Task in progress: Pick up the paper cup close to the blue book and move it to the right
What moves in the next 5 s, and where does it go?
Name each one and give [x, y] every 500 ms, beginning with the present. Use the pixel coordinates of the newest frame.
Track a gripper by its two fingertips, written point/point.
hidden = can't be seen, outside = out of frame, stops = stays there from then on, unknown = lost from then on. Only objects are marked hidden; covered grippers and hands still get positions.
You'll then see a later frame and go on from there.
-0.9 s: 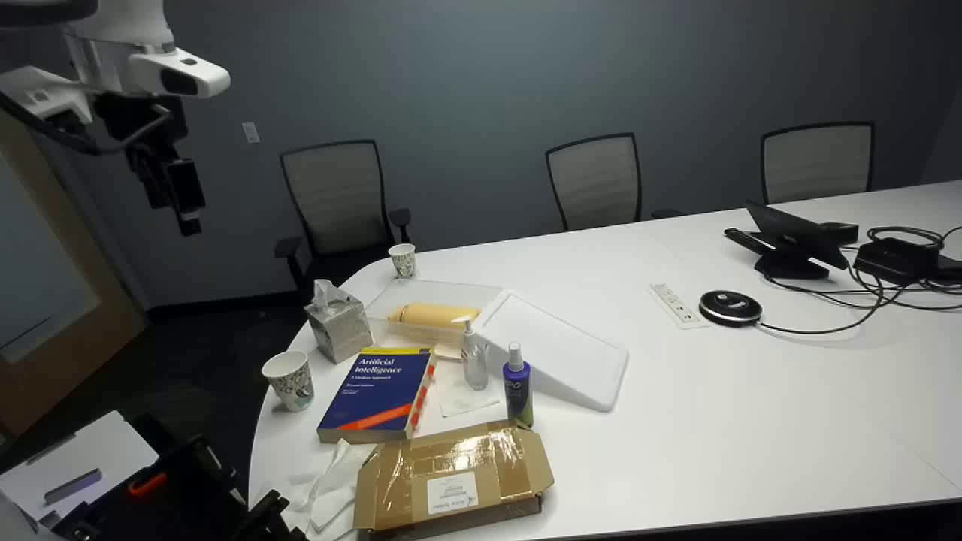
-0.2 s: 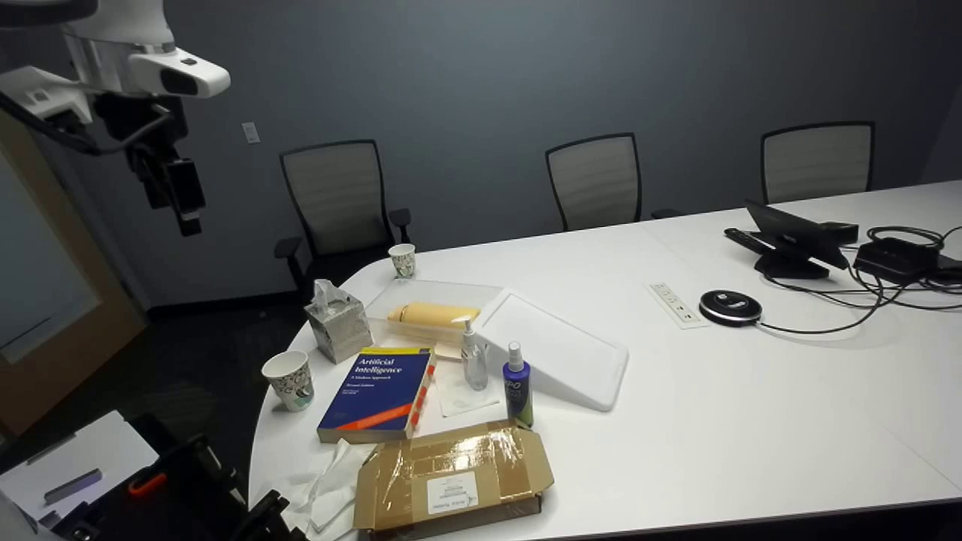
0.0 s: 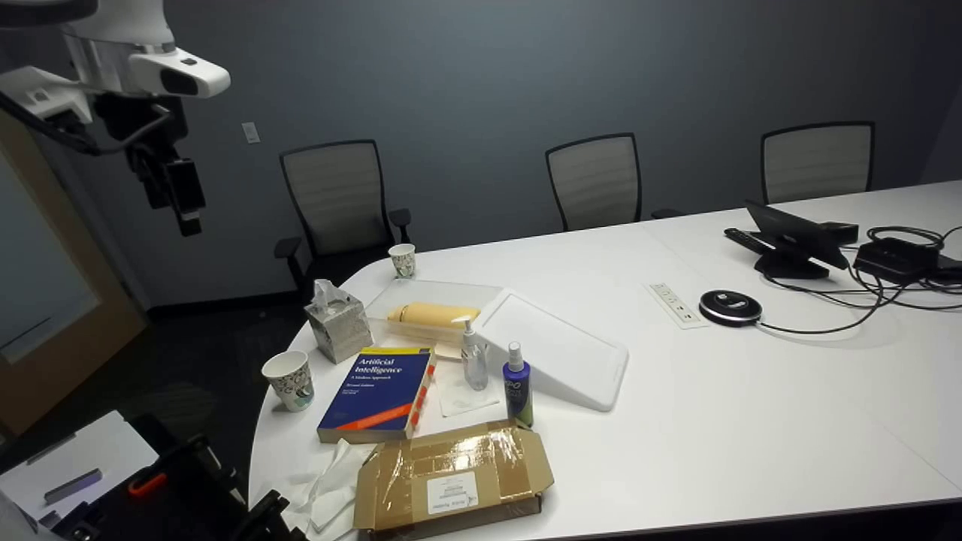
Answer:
large patterned paper cup: [290, 382] [290, 382] [290, 382] [290, 382] [290, 382] [290, 382] [289, 383] [287, 383] [300, 362] [320, 339] [364, 316]
gripper: [191, 232]/[162, 207] [200, 241]/[170, 218] [215, 278]/[188, 264] [241, 315]/[215, 301] [251, 344]/[222, 333] [272, 361]/[243, 351] [278, 374]/[253, 364] [276, 379]/[266, 375] [292, 369]/[292, 369] [306, 332]/[306, 332] [351, 305]/[351, 305]

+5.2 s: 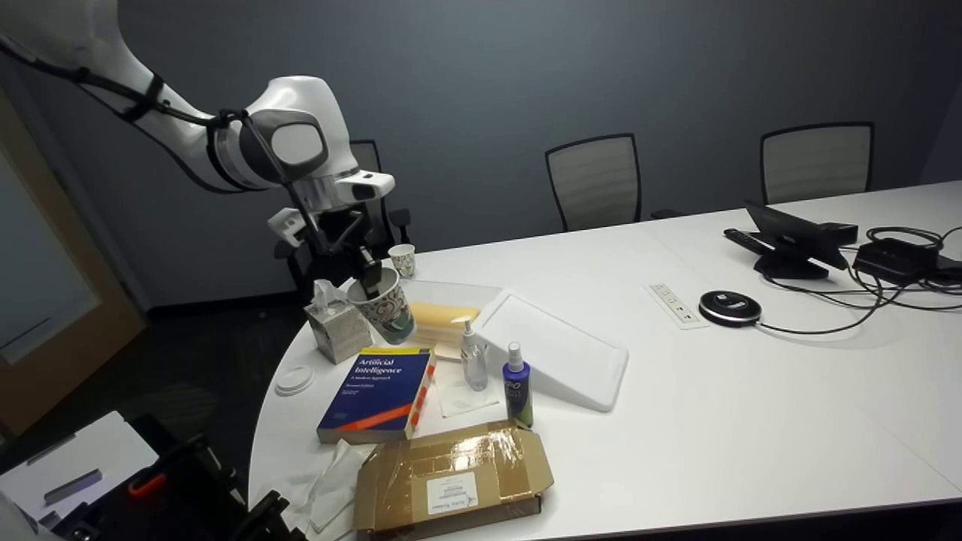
large patterned paper cup: [382, 307] [404, 306] [428, 307] [469, 335] [515, 368] [544, 402] [564, 419] [575, 430] [582, 431] stops
gripper: [374, 301]/[374, 301] [415, 301]/[415, 301] [417, 301]/[416, 300] [469, 315]/[469, 315] [514, 351]/[514, 350] [541, 391]/[541, 390] [561, 407]/[561, 406] [569, 416]/[569, 415] [578, 420]/[575, 403] [589, 395]/[581, 361] [541, 324]/[529, 301]

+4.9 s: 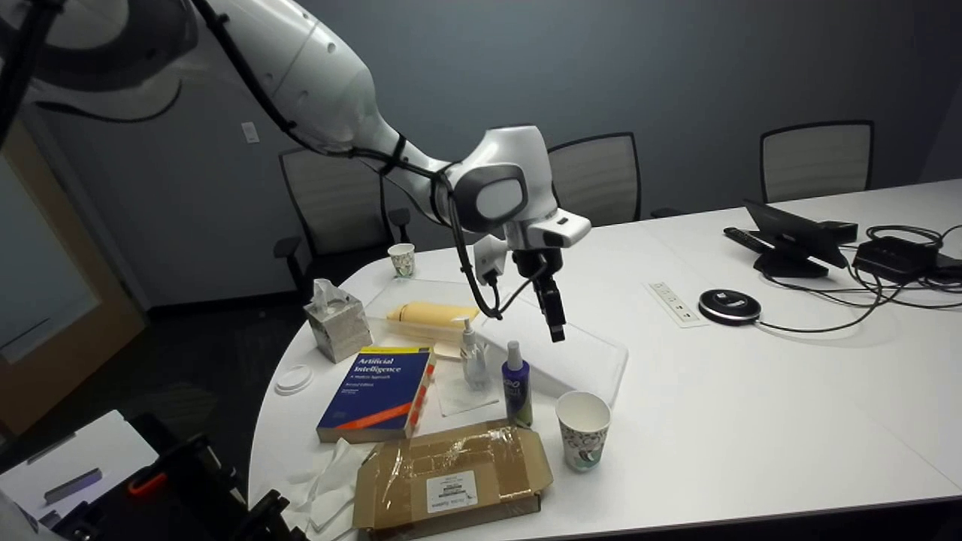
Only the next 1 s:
gripper: [559, 341]/[549, 315] [484, 294]/[467, 278] [438, 281]/[414, 272]

